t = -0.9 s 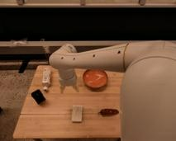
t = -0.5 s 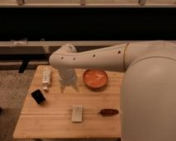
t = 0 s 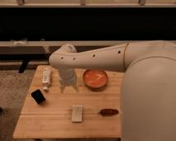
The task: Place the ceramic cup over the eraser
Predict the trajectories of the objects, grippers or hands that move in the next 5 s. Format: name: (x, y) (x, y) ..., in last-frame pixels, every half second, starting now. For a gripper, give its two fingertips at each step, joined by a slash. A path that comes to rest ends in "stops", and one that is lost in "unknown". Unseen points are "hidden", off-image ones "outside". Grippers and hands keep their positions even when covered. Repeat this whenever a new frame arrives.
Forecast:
robot's right gripper: (62, 93)/(79, 91) (62, 93)/(79, 91) (62, 93)/(79, 91) (61, 92)/(79, 90) (58, 81)/(74, 78) (57, 75)/(72, 71) (59, 73)/(73, 69) (60, 73)/(73, 69) (61, 75)/(74, 71) (62, 76)/(73, 73) (66, 76)/(68, 75)

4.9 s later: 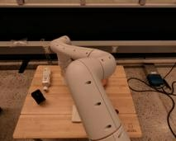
white ceramic cup: (68, 77) (65, 78) (57, 83) (51, 83) (43, 85) (37, 88) (35, 90) (36, 91) (38, 93) (39, 96) (38, 97)
robot's right gripper: (66, 76)/(69, 75) (64, 76)/(65, 76) (56, 81)/(58, 80) (48, 82)/(50, 81) (41, 83)/(43, 82) (34, 88)/(36, 86) (32, 88)/(34, 87) (31, 92)/(37, 86) (28, 97)/(44, 85) (28, 99)/(45, 86) (28, 97)/(46, 84)

